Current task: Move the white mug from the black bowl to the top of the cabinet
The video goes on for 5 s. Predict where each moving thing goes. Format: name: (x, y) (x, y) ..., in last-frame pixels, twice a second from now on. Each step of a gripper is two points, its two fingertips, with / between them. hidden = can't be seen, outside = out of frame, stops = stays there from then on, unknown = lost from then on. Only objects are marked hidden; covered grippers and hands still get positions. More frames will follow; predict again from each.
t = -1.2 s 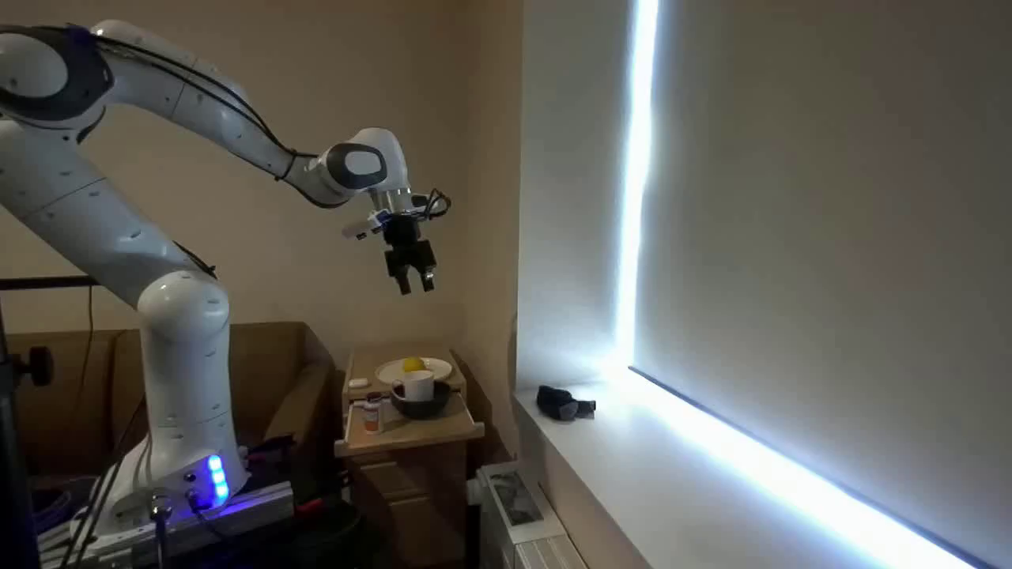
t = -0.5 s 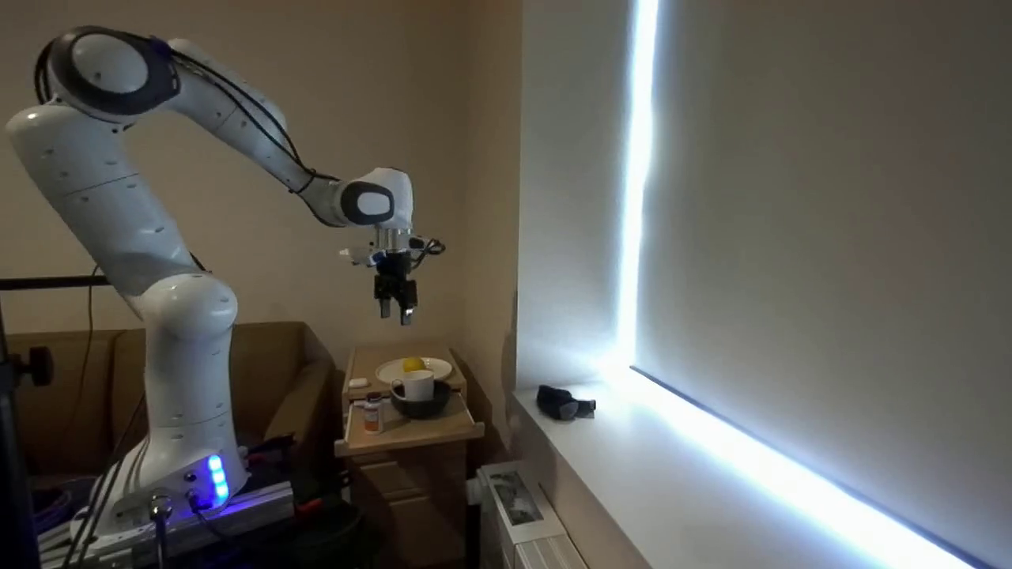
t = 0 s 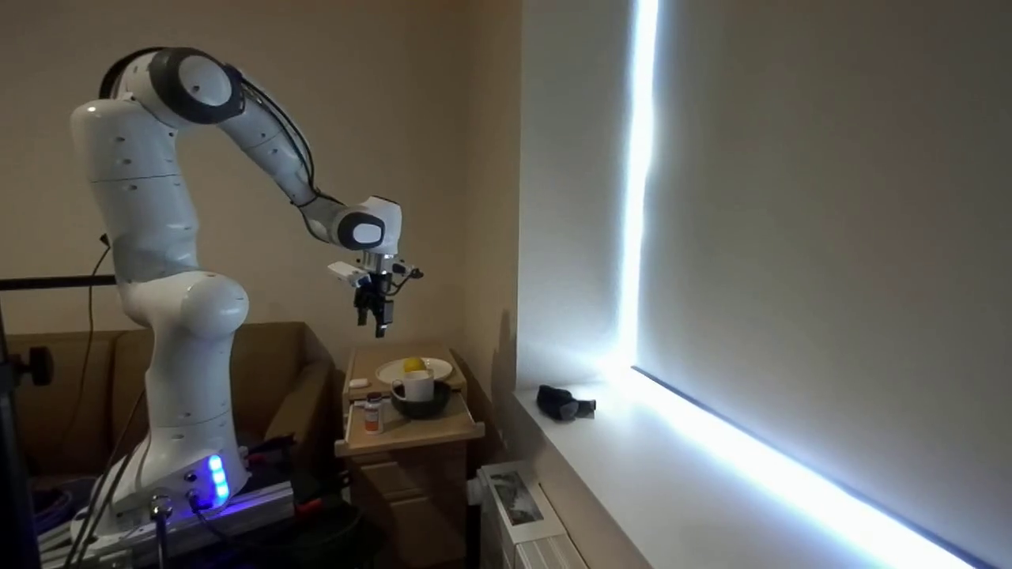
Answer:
white mug: (417, 387) (417, 387) (417, 387) (417, 387) (417, 387) (417, 387) (417, 387) (417, 387) (410, 376) (382, 348) (354, 319)
gripper: (380, 336)/(363, 325) (392, 352)/(383, 341) (403, 374)/(399, 362) (412, 382)/(411, 370) (417, 391)/(420, 377) (418, 396)/(421, 382) (418, 396)/(420, 387) (418, 393)/(418, 391) (418, 382)/(418, 381) (396, 339)/(396, 338) (364, 320)/(363, 319)

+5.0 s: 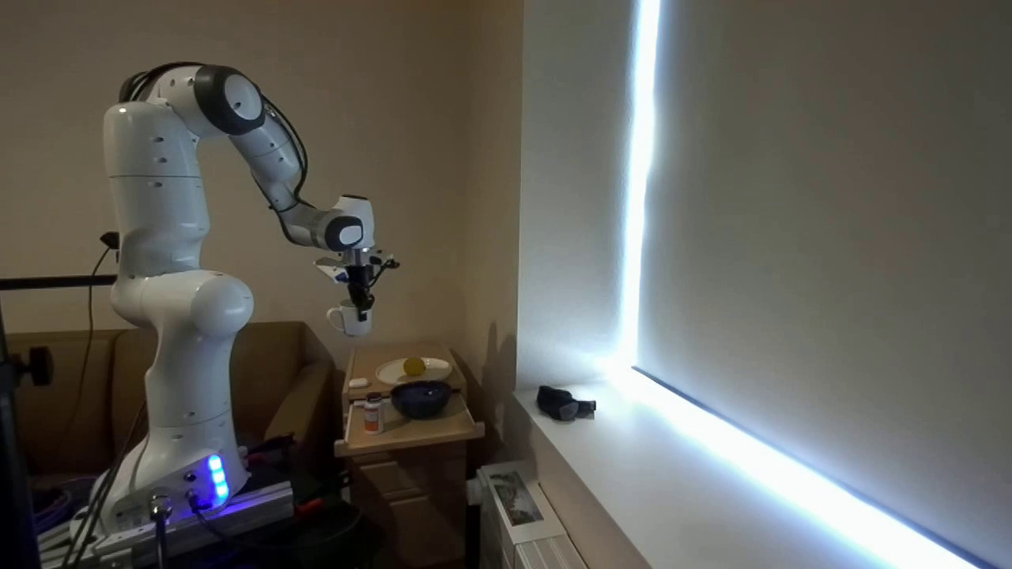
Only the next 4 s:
white mug: (354, 319) (347, 326) (340, 332) (339, 336) (349, 335) (357, 343) (363, 351) stops
gripper: (364, 320)/(363, 319) (353, 330)/(352, 330) (353, 331)/(352, 331) (353, 336)/(352, 335) (359, 335)/(358, 335) (362, 344)/(362, 343) (367, 352)/(367, 351) stops

